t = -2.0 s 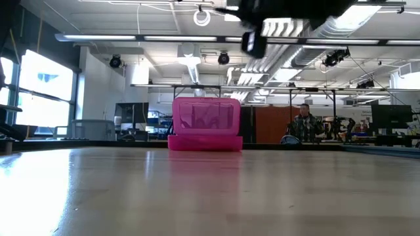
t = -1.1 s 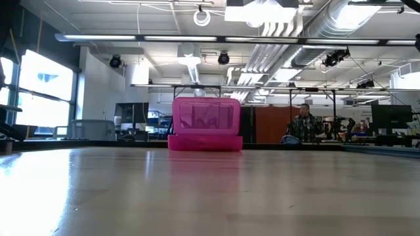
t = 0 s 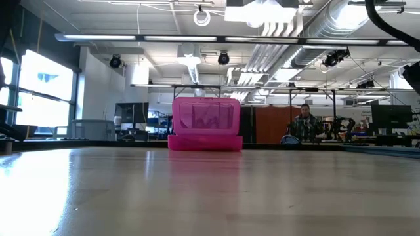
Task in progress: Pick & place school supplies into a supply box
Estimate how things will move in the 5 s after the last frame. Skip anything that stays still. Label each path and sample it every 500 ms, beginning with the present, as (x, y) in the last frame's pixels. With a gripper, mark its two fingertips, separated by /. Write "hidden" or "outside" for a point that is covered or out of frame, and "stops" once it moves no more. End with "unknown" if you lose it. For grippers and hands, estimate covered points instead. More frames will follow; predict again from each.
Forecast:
pink supply box with hinged lid: (205, 125) (205, 125) (205, 125) (205, 125) (205, 125) (205, 125) (205, 125) (205, 125) (205, 133) (204, 139) (203, 140)
dark pen: hidden (337, 120) (287, 122) (237, 124) hidden hidden hidden hidden hidden hidden hidden
robot's left gripper: outside outside outside outside outside outside stops
robot's right gripper: outside (349, 124)/(349, 124) (230, 98)/(230, 98) (224, 117)/(224, 117) (231, 124)/(233, 127) (210, 85)/(212, 90) (232, 53)/(233, 54) (206, 98)/(206, 98) (216, 114)/(216, 114) (216, 133)/(216, 133) (218, 133)/(218, 133)

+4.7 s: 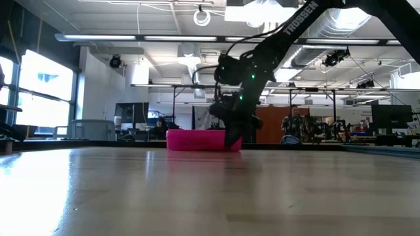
robot's left gripper: outside outside outside outside (143, 46)/(141, 42) (132, 64)/(131, 61) (115, 52)/(112, 49) (115, 83)/(112, 81) stops
robot's right gripper: (223, 143)/(223, 143) (217, 109)/(217, 109) (262, 15)/(262, 15) outside (357, 13)/(357, 13) (359, 31)/(359, 31) (350, 35)/(350, 35) (352, 50)/(352, 50) stops

